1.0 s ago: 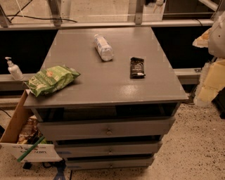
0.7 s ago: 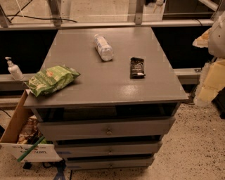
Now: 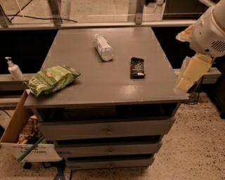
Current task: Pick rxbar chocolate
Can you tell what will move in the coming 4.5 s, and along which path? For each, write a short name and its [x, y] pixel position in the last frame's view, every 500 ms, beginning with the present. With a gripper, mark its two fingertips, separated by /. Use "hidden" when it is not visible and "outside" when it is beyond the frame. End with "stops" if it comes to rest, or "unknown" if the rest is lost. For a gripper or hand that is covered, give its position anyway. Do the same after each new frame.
black RXBAR chocolate bar: [137, 68] [137, 68] [137, 68] [137, 68] [137, 68] [136, 70] [135, 70] [138, 68] [143, 58] [146, 50]
robot gripper: [179, 91]/[177, 37] [160, 86]/[163, 40] [142, 81]/[148, 43] [138, 82]/[145, 49] [135, 84]/[143, 54] [133, 80]/[138, 60] [131, 77]/[134, 66] [135, 75]/[137, 65] [140, 65]/[142, 55] [142, 58]/[144, 47]

